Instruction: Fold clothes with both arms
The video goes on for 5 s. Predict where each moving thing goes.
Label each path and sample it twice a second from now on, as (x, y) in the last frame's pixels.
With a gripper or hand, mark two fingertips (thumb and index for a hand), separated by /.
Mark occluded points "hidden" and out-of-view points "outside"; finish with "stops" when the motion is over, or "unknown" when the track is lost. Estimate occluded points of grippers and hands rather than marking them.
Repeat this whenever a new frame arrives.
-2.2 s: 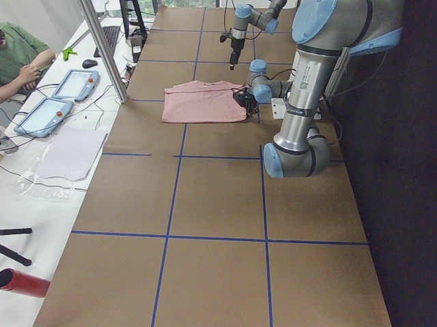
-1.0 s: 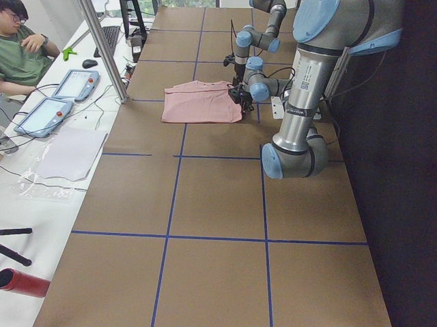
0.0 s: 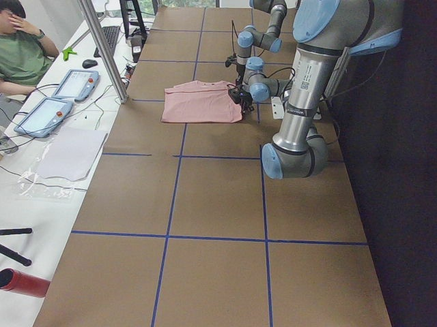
pink shirt: (203, 103) (203, 103) (207, 103) (213, 103) (219, 104) (215, 104) (210, 105) (200, 101) (197, 99) stops
green-tipped grabber stick: (79, 42) (79, 42) (79, 42) (79, 42) (79, 42) (65, 31) (50, 18) (37, 13) stops
hand on the right: (15, 17)/(9, 18) (17, 21)/(7, 22) (32, 26)/(26, 26) (56, 30)/(56, 30) (80, 35)/(86, 34) (68, 25)/(71, 23) (53, 15)/(51, 11) (36, 13)/(31, 9) (25, 16)/(18, 13) stops
robot's left gripper: (243, 114)/(242, 114) (243, 115)/(243, 114) (244, 112)/(243, 111) (253, 106)/(253, 105) (262, 102)/(262, 102) (237, 102)/(237, 101) (225, 105)/(225, 105) (187, 112)/(186, 111) (171, 118)/(168, 109) (174, 117)/(172, 101) (165, 140)/(168, 123)
robot's right gripper: (239, 91)/(242, 87) (240, 90)/(241, 89) (240, 88)/(240, 88) (248, 84)/(248, 84) (250, 82)/(250, 82) (231, 81)/(232, 81) (218, 82)/(219, 82) (192, 85)/(192, 85) (173, 81)/(178, 78) (164, 67)/(173, 62) (171, 31)/(175, 25)

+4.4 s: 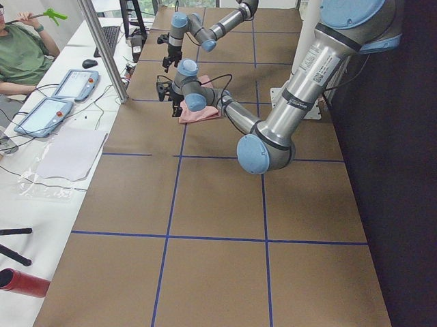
hand on the right: (25, 18)/(18, 16) (27, 18)/(20, 16) (29, 17)/(22, 15) (28, 16)/(23, 13) (27, 15)/(23, 12) (27, 15)/(23, 12) (29, 16)/(23, 13) (27, 15)/(23, 11) (30, 16)/(25, 11) stops
robot's left gripper: (174, 117)/(170, 102) (169, 130)/(170, 113) (153, 172)/(162, 155) (165, 204)/(179, 186) (173, 225)/(185, 204) (177, 236)/(188, 215) (179, 240)/(189, 217) (183, 244)/(190, 220) (186, 243)/(190, 219) (186, 242)/(190, 218) (183, 237)/(188, 213)
robot's right gripper: (166, 73)/(175, 68) (167, 42)/(173, 36) (188, 13)/(189, 6) (207, 2)/outside (211, 6)/(210, 1) (211, 9)/(211, 5) (209, 9)/(210, 3) stops

